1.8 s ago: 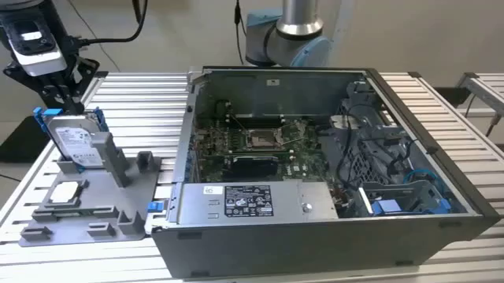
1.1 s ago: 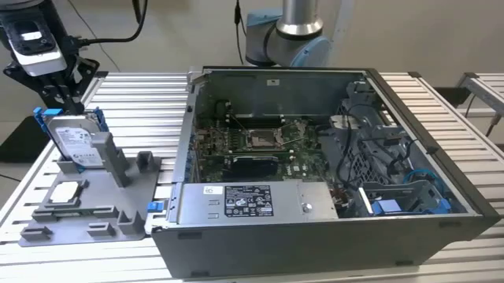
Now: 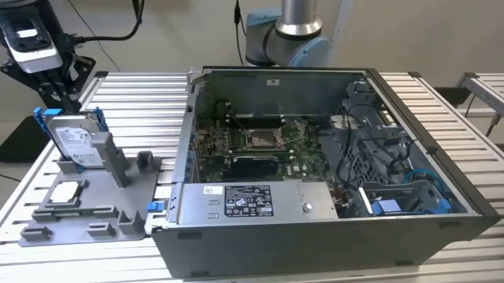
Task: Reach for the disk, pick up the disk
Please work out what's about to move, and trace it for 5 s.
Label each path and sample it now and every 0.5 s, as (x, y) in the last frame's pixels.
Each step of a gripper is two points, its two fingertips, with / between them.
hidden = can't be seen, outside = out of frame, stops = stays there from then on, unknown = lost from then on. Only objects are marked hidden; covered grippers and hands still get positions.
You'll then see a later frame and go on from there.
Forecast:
gripper: (82, 118)/(82, 118) (71, 114)/(71, 114) (61, 114)/(61, 114) (55, 114)/(55, 114) stops

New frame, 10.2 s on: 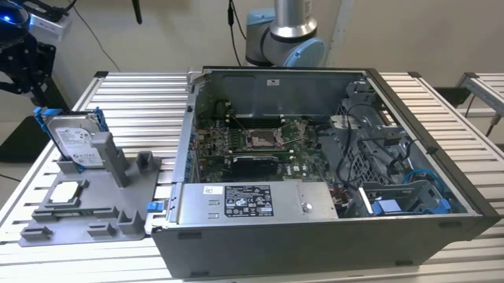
gripper: (50, 115)/(50, 115) (50, 115)/(50, 115) (50, 115)/(50, 115) (51, 116)/(51, 116) (59, 96)/(33, 126) (60, 97)/(35, 127) (63, 99)/(38, 129) (65, 102)/(43, 132) (67, 105)/(47, 135) (69, 109)/(51, 138) (70, 112)/(54, 141)

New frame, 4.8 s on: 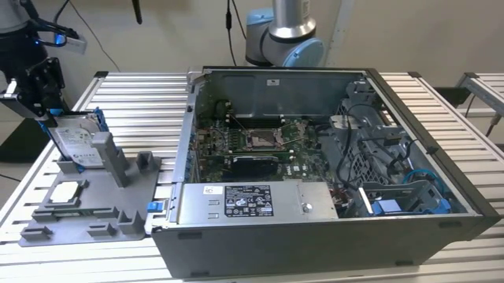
gripper: (70, 111)/(53, 140) (71, 114)/(56, 143) (73, 117)/(58, 147) (75, 121)/(60, 150) (77, 124)/(63, 153) (79, 127)/(65, 156) (80, 128)/(67, 157) (76, 145)/(76, 145) (74, 142)/(74, 142) stops

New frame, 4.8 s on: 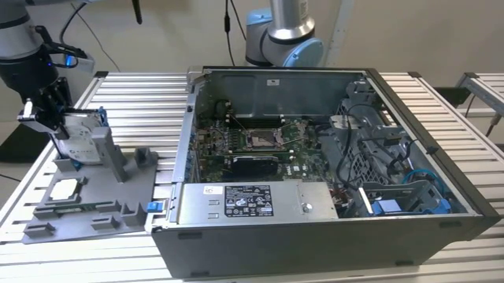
hard disk in blue caddy: (78, 138) (76, 132) (74, 126) (72, 121) (69, 114) (65, 105) (60, 94) (55, 83) (50, 72) (44, 60) (39, 49)
gripper: (73, 141)/(73, 141) (69, 136)/(69, 136) (68, 132)/(68, 132) (65, 126)/(65, 126) (60, 118)/(60, 118) (57, 111)/(57, 111) (52, 103)/(52, 103) (46, 93)/(46, 93) (38, 81)/(38, 81) (31, 69)/(31, 69) (21, 54)/(21, 54)

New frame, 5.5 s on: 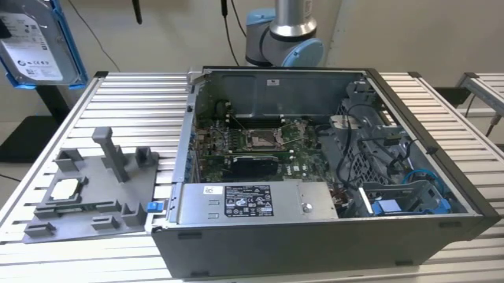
hard disk in blue caddy: (34, 39) (31, 33) (30, 29) (30, 29) (31, 29) (36, 29) (41, 29) (46, 29) (51, 29) (55, 29) (60, 29)
gripper: (16, 46)/(16, 46) (13, 38)/(13, 38) (13, 38)/(13, 38) (13, 38)/(13, 38) (14, 38)/(14, 38) (19, 38)/(19, 38) (24, 37)/(24, 37) (30, 37)/(30, 37) (35, 37)/(35, 37) (40, 37)/(40, 37) (44, 37)/(44, 37)

